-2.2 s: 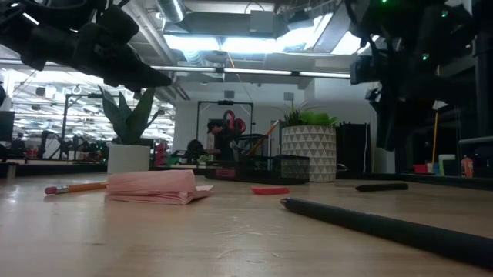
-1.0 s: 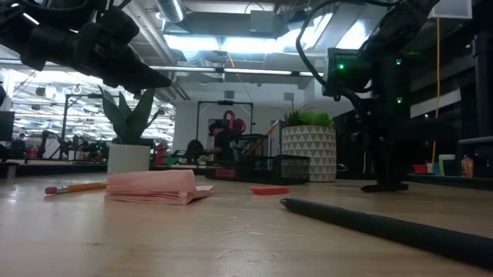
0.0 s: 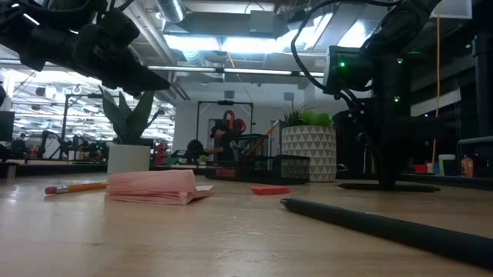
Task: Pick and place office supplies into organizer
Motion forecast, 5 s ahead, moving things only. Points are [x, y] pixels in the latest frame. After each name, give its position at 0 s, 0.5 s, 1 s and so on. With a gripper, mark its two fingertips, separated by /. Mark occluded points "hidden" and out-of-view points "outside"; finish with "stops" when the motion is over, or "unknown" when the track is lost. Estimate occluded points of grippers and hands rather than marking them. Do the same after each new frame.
black pen: [388, 187] [373, 169] [344, 135] [291, 83] [266, 65] [263, 67] [259, 72] [252, 83] [245, 94] [241, 111] [240, 116]
robot's left gripper: [170, 86]/[170, 86] [170, 86]/[170, 86] [170, 86]/[170, 86] [173, 77]/[173, 76] [169, 49]/[169, 49] [174, 54]/[174, 54] [175, 56]/[175, 56] [174, 60]/[174, 60] [172, 66]/[172, 66] stops
robot's right gripper: [383, 190]/[382, 190] [371, 172]/[370, 172] [338, 133]/[337, 134] [287, 81]/[286, 82] [263, 64]/[262, 65] [257, 59]/[257, 60] [261, 60]/[261, 61] [241, 69]/[242, 70] [242, 90]/[244, 90] [240, 113]/[241, 114] [239, 117]/[241, 118]

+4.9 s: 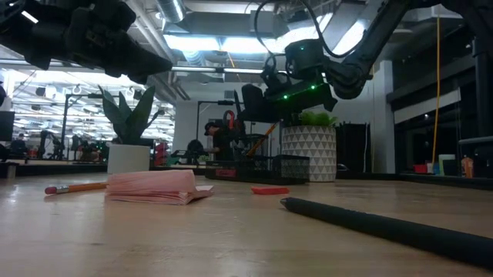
black pen: [240, 115] [240, 116] [239, 135] [239, 151] stops
robot's left gripper: [172, 66]/[172, 66] [172, 66]/[172, 66] [172, 66]/[172, 66] [172, 66]/[172, 66] [161, 54]/[161, 54] [132, 54]/[132, 54] [73, 41]/[73, 41] outside outside [10, 141]/outside [5, 161]/outside
robot's right gripper: [239, 116]/[241, 117] [239, 119]/[241, 119] [238, 119]/[243, 120] [234, 87]/[239, 88] [229, 75]/[229, 75] [240, 79]/[240, 79] [245, 66]/[245, 66] [250, 40]/[250, 41] [240, 59]/[240, 59] [239, 57]/[239, 58] [235, 66]/[235, 66]

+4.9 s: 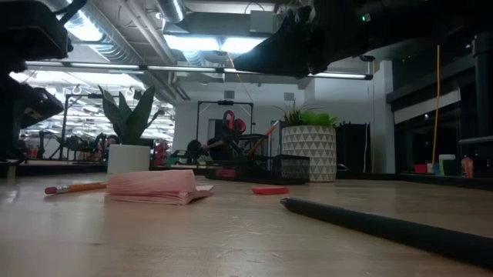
robot's left gripper: [7, 154]/outside outside outside outside outside outside outside outside outside [39, 63]/[39, 63] [121, 27]/[121, 26]
robot's right gripper: [235, 66]/[235, 66] [235, 66]/[235, 66] [235, 66]/[235, 66] [235, 66]/[235, 66] [235, 66]/[235, 66] [235, 66]/[235, 66] [235, 66]/[235, 66] [235, 66]/[235, 66] [235, 66]/[235, 66] [235, 62]/[235, 63] [260, 28]/[260, 28]

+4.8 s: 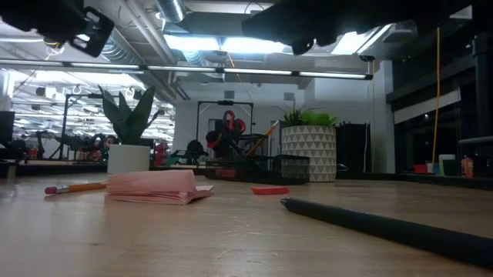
small metal clip: hidden [180, 32] [215, 56] [224, 100] [224, 131] [232, 149] [236, 158] hidden hidden hidden hidden
robot's left gripper: [87, 29]/[87, 29] [159, 28]/[159, 28] [207, 55]/[207, 55] [221, 98]/[221, 98] [220, 128]/[220, 128] [224, 148]/[224, 148] [221, 155]/[221, 155] [225, 152]/[226, 152] [226, 144]/[230, 145] [228, 90]/[229, 90] [227, 75]/[227, 75]
robot's right gripper: [242, 31]/[242, 31] [292, 42]/[292, 43] [304, 57]/[304, 58] [295, 72]/[295, 72] [289, 84]/[289, 84] [289, 91]/[289, 91] stops

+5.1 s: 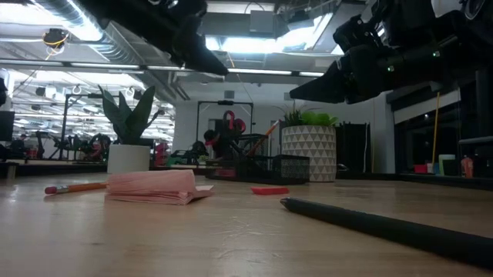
orange pencil with pink eraser: [99, 185] [99, 185] [99, 185] [99, 185] [99, 185] [99, 185] [99, 185] [96, 185] [92, 184] [79, 184] [76, 184]
robot's left gripper: [227, 73]/[227, 73] [208, 67]/[208, 67] [163, 98]/[163, 98] [134, 131]/[134, 131] [135, 133]/[141, 131] [120, 162]/[127, 162] [125, 177]/[131, 178] [114, 181]/[121, 182] [92, 188]/[99, 190] [100, 185]/[101, 188] [98, 185]/[102, 187]

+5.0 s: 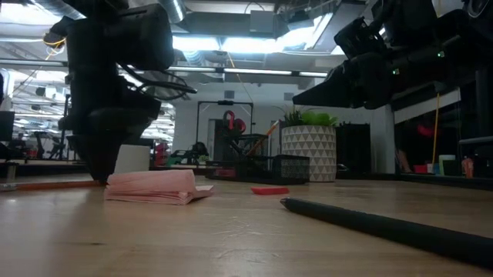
orange pencil with pink eraser: [76, 184] [75, 184] [74, 184] [78, 179] [105, 151] [150, 109] [178, 89] [191, 84] [203, 80] [222, 75] [241, 76]
robot's left gripper: [98, 185]/[102, 187] [93, 187]/[97, 188] [94, 187]/[94, 188] [98, 184]/[98, 185] [128, 147]/[128, 147] [170, 91]/[170, 91] [193, 80]/[193, 79] [198, 76]/[197, 76] [205, 56]/[205, 55] [226, 66]/[226, 66] [243, 71]/[243, 71]

